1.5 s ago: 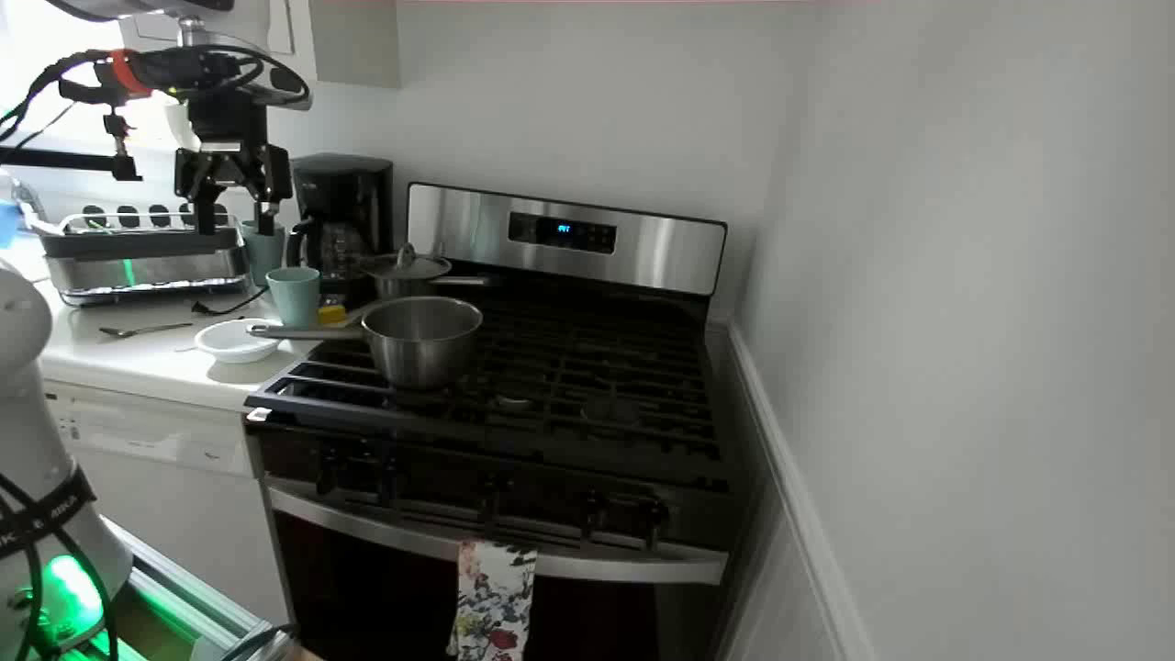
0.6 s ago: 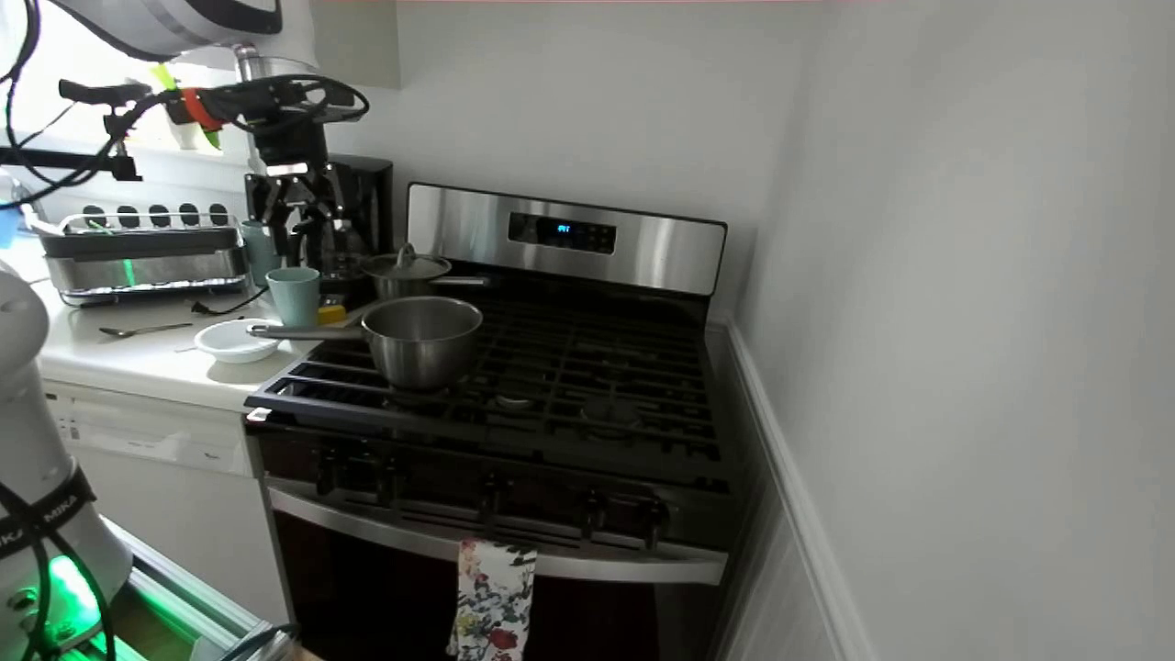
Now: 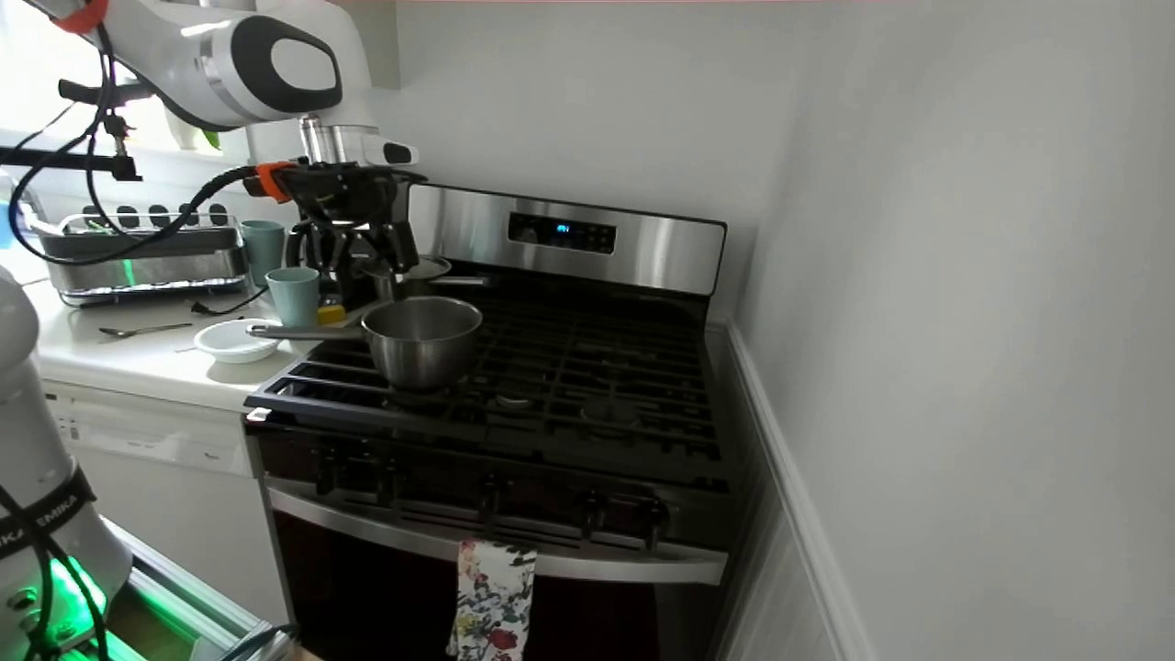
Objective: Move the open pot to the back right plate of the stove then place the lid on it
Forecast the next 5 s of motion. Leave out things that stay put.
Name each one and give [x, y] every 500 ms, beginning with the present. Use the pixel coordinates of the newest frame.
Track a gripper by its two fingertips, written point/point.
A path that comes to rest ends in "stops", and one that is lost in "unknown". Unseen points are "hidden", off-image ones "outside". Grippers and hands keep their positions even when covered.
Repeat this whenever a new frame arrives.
large steel saucepan: [415, 342] [415, 342] [415, 342] [415, 342] [415, 342] [421, 342] [433, 342] [446, 342] [459, 342] [492, 346] [521, 353]
gripper: [400, 300]/[352, 297] [415, 309]/[368, 305] [459, 322]/[420, 308] [486, 333]/[450, 318] [502, 344]/[466, 330] [516, 353]/[482, 338] [526, 358]/[496, 340] [535, 362]/[507, 344] [541, 367]/[514, 349] [571, 375]/[545, 356] [594, 393]/[571, 372]

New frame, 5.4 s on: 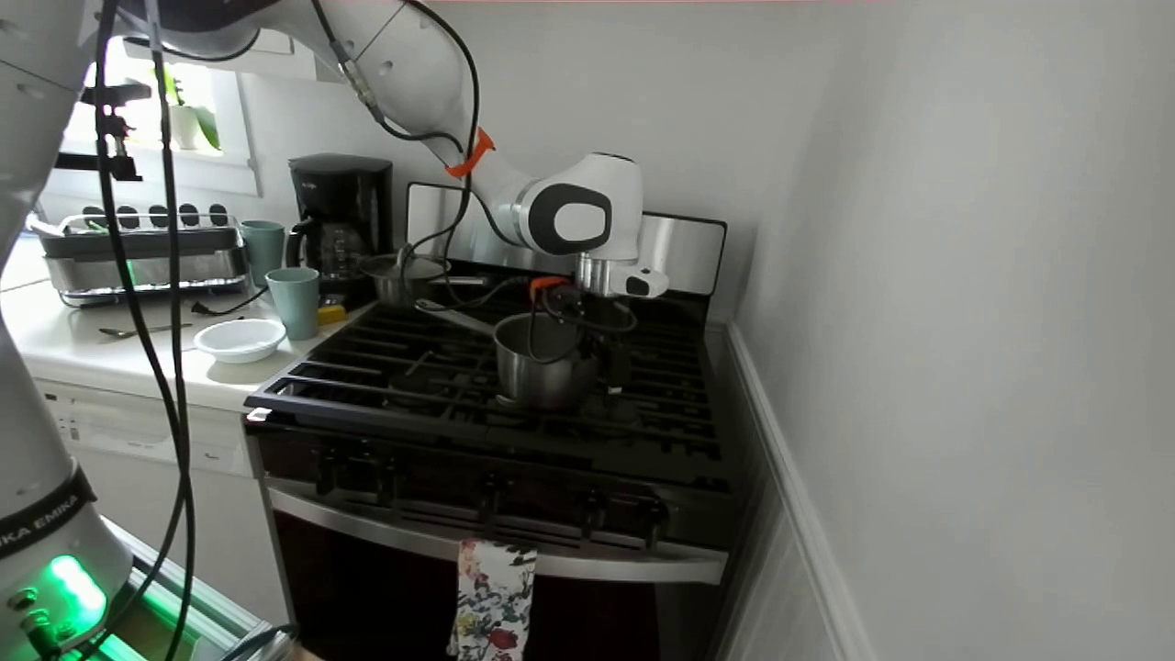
large steel saucepan: [542, 358] [547, 360] [571, 369] [582, 370] [594, 372] [604, 373] stops
gripper: [610, 405]/[589, 383] [612, 408]/[593, 385] [632, 416]/[618, 390] [646, 412]/[638, 383] [658, 409]/[653, 380] [669, 393]/[659, 363] [663, 370]/[649, 339] [670, 331]/[647, 305] [614, 248]/[582, 229] [546, 228]/[509, 212] [542, 232]/[503, 218]

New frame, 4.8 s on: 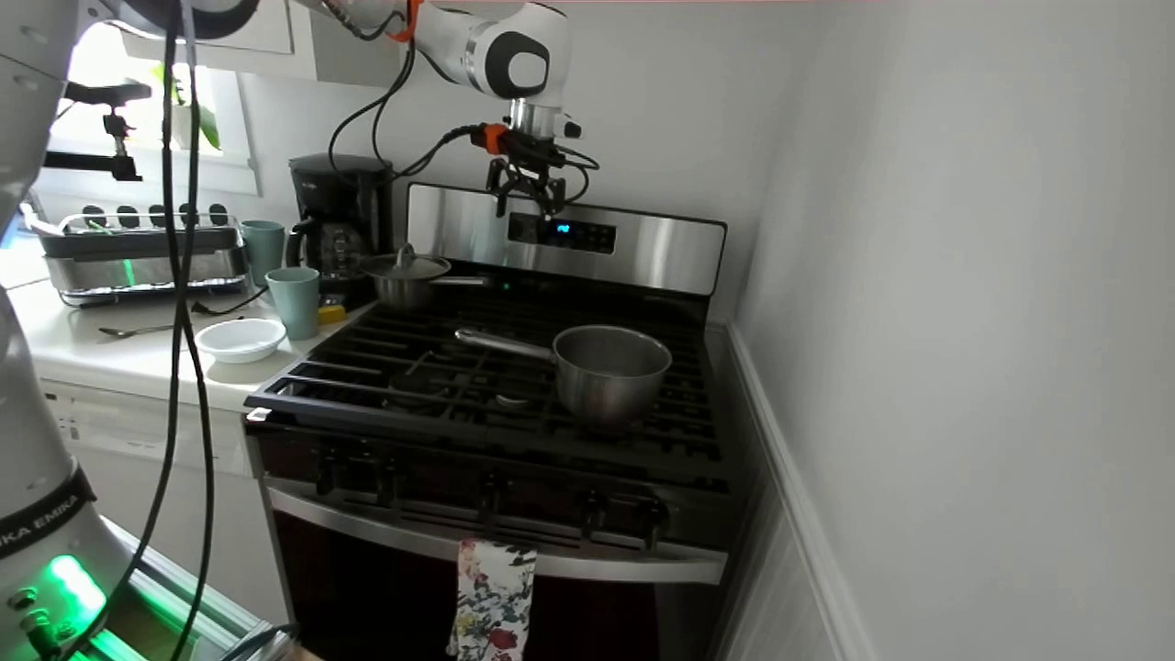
gripper: [540, 231]/[502, 217] [532, 231]/[494, 216] [481, 238]/[443, 217] [465, 242]/[429, 220] [443, 242]/[406, 220] [420, 251]/[385, 227] [413, 260]/[384, 238] [408, 261]/[385, 242] [403, 256]/[396, 250] [411, 260]/[395, 246] [415, 259]/[391, 235]

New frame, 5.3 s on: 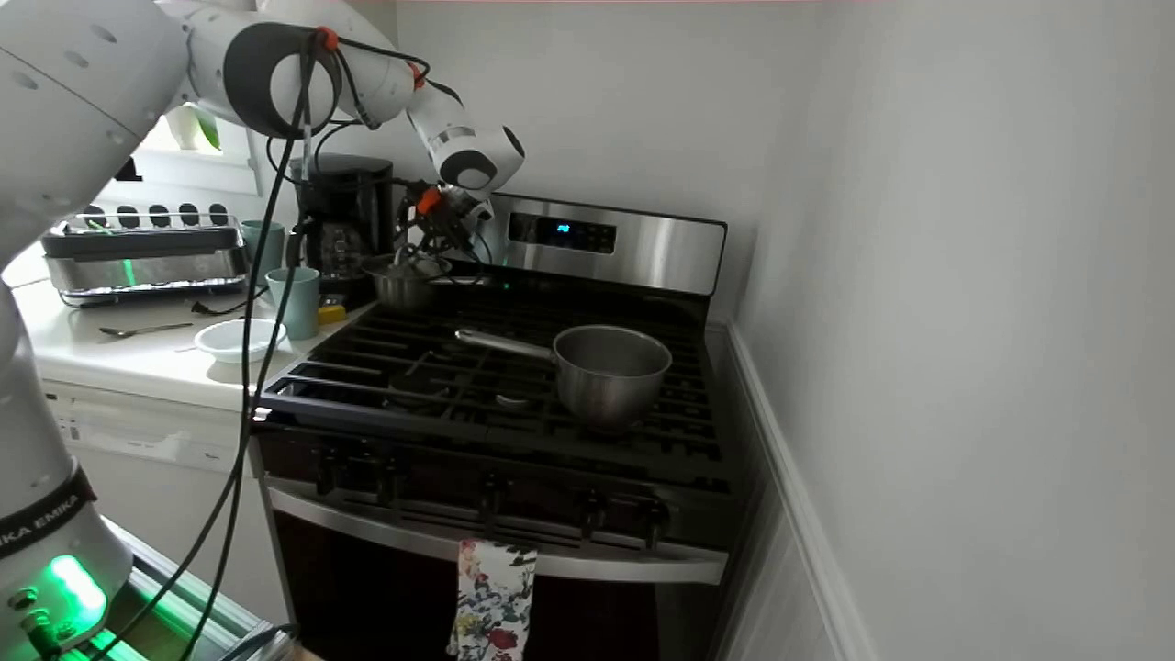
steel pot lid: [406, 264] [406, 264] [406, 264] [404, 264] [401, 264] [401, 264] [410, 261] [428, 252] [431, 242] [431, 249] [452, 255]
gripper: [409, 256]/[395, 240] [403, 252]/[398, 247] [409, 255]/[397, 241] [412, 257]/[391, 232] [402, 251]/[395, 242] [395, 250]/[391, 245] [413, 245]/[409, 240] [429, 235]/[425, 230] [435, 226]/[430, 220] [433, 230]/[429, 224] [460, 248]/[456, 242]

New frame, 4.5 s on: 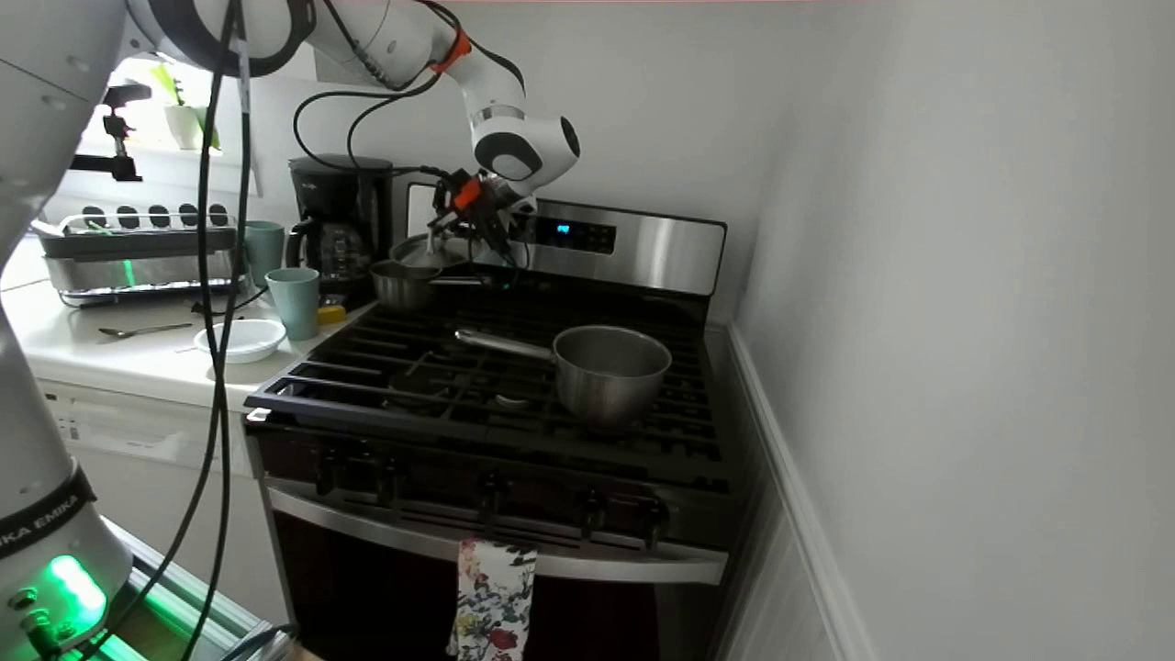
steel pot lid: [431, 250] [453, 256] [474, 262] [483, 263] [513, 276] [542, 284] [548, 304] [552, 312] [572, 333] [587, 338] [602, 341]
gripper: [434, 231]/[430, 225] [462, 247]/[458, 241] [481, 243]/[477, 236] [486, 244]/[483, 237] [513, 257]/[510, 250] [543, 264]/[541, 255] [551, 285]/[550, 276] [554, 292]/[553, 284] [574, 310]/[574, 301] [593, 316]/[593, 307] [607, 322]/[607, 313]

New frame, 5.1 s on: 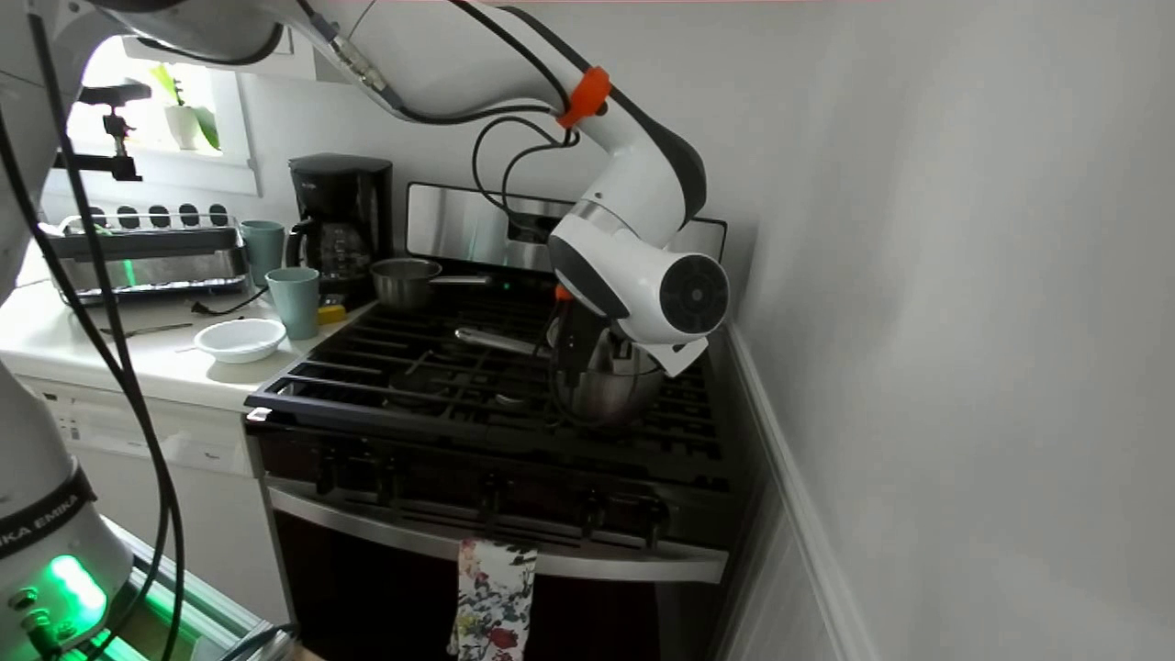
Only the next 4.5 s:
gripper: [609, 323]/[609, 314] [613, 324]/[613, 315] [615, 323]/[615, 315] [615, 321]/[615, 313] [614, 321]/[614, 313] [614, 324]/[615, 315] [615, 333]/[616, 317] [626, 344]/[625, 299] [634, 330]/[629, 275] [639, 317]/[625, 264]

